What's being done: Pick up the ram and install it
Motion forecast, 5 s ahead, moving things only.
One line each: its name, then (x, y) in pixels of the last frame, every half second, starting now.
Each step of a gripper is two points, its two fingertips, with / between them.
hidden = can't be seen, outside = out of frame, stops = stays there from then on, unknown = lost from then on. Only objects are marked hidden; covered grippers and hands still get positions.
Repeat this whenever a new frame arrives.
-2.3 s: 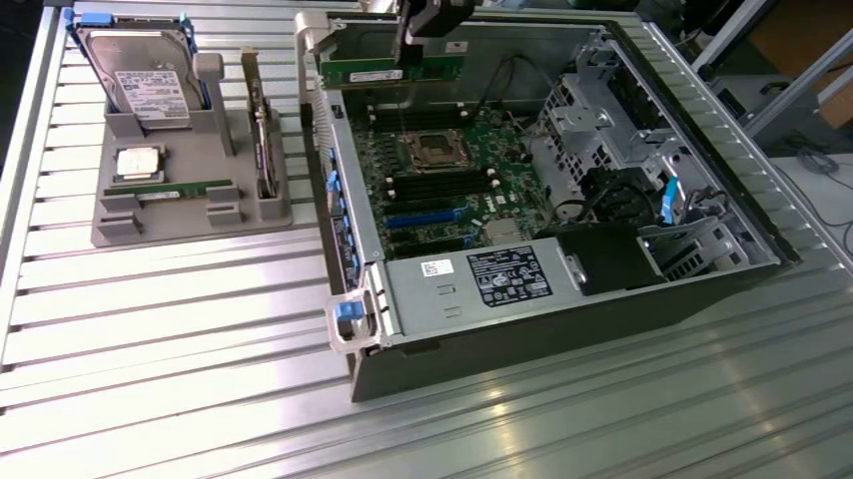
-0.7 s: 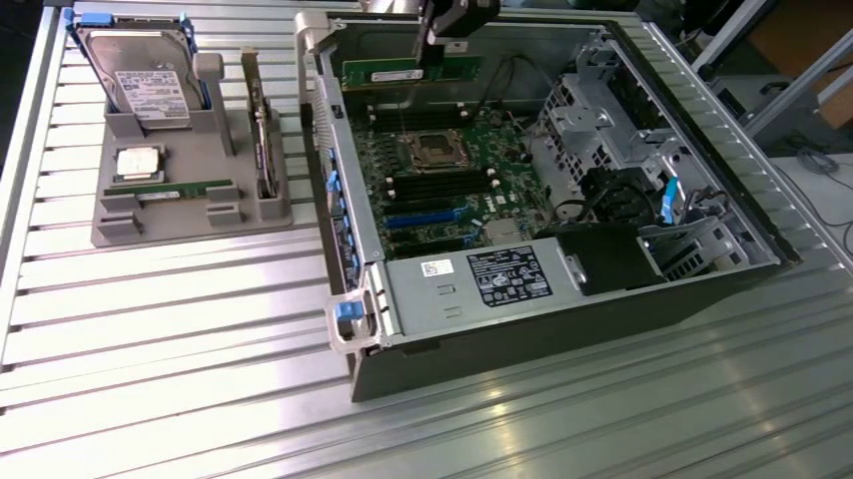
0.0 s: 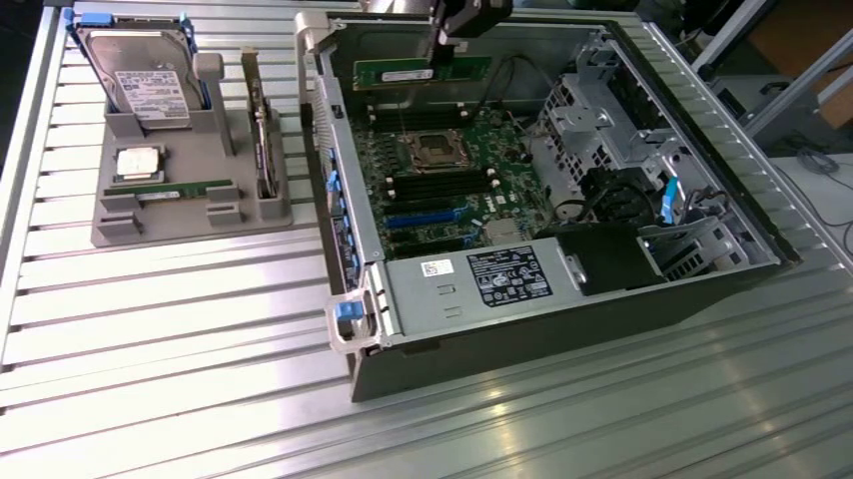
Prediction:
green RAM stick: (421, 73) (427, 73) (433, 73) (440, 73) (445, 72) (452, 72) (458, 72) (465, 72) (471, 72) (477, 72) (483, 72)
black robot gripper: (440, 68)/(437, 61) (446, 67)/(443, 60) (452, 67)/(449, 60) (458, 67)/(456, 60) (464, 67)/(461, 60) (471, 67)/(469, 60) (478, 67)/(475, 60) (484, 67)/(481, 60) (490, 67)/(488, 60) (497, 67)/(494, 60) (503, 67)/(500, 60)

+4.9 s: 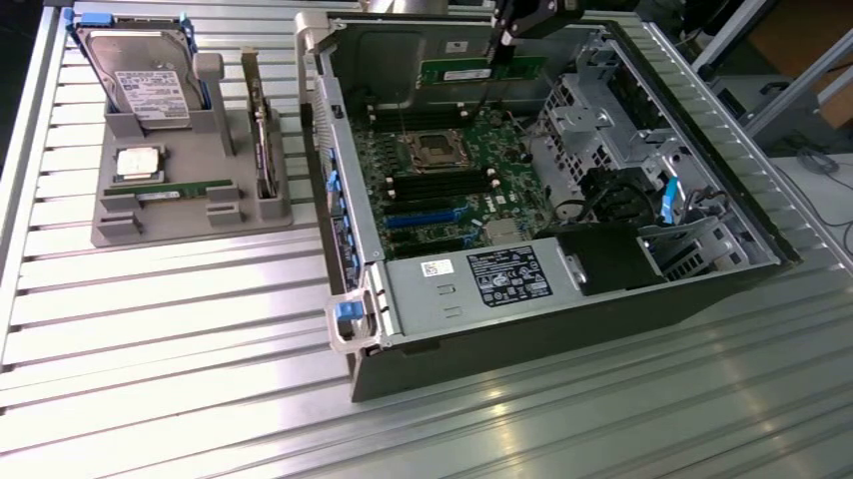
green RAM stick: (481, 72) (490, 72) (498, 72) (506, 72) (514, 72) (518, 72) (522, 72) stops
black robot gripper: (501, 67)/(498, 60) (510, 67)/(508, 60) (518, 67)/(515, 60) (526, 67)/(523, 60) (534, 67)/(532, 60) (538, 67)/(536, 60) (542, 67)/(539, 60) (545, 67)/(542, 60) (544, 69)/(542, 62) stops

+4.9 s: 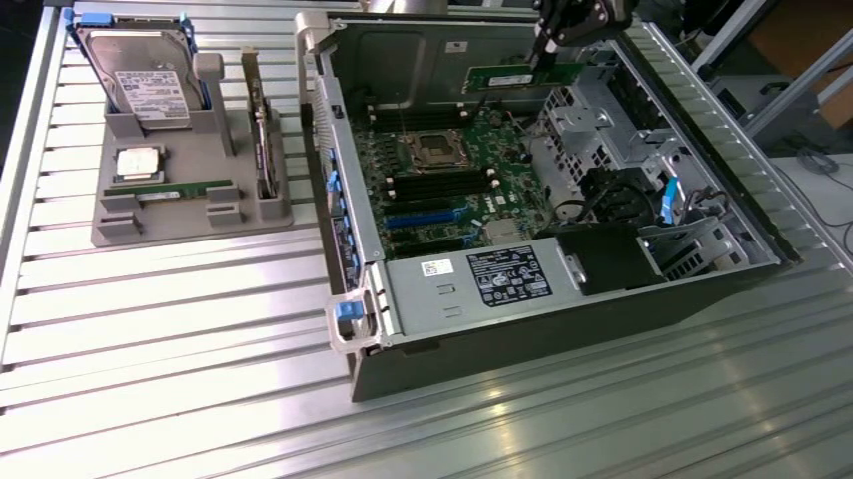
green RAM stick: (522, 77) (521, 81) (520, 84) (519, 86) (518, 88) (517, 90) (516, 93) (515, 95) stops
black robot gripper: (542, 73)/(540, 67) (541, 76)/(538, 69) (540, 79)/(537, 72) (538, 81)/(535, 75) (537, 84)/(534, 77) (536, 87)/(533, 80) (535, 88)/(532, 82) (534, 90)/(531, 83) stops

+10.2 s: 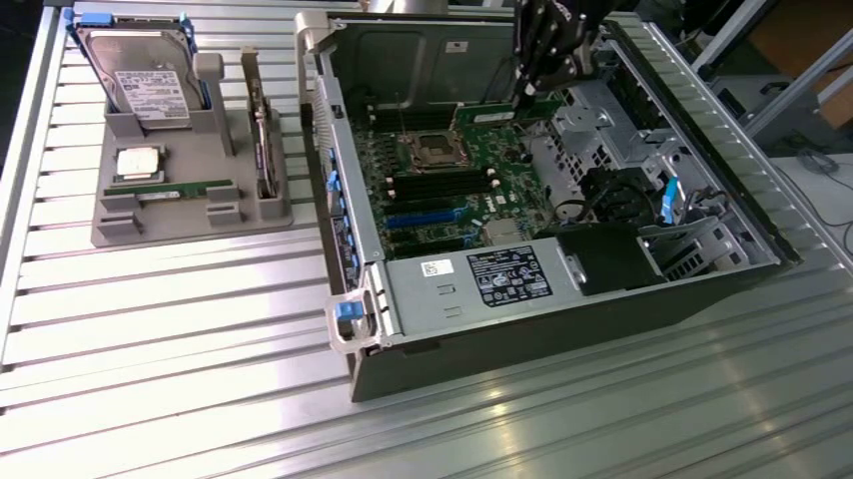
black robot gripper: (522, 110)/(520, 104) (522, 112)/(519, 106) (521, 114)/(518, 108) (520, 116)/(517, 109) (519, 117)/(516, 110) (518, 119)/(516, 112) (517, 120)/(514, 113) stops

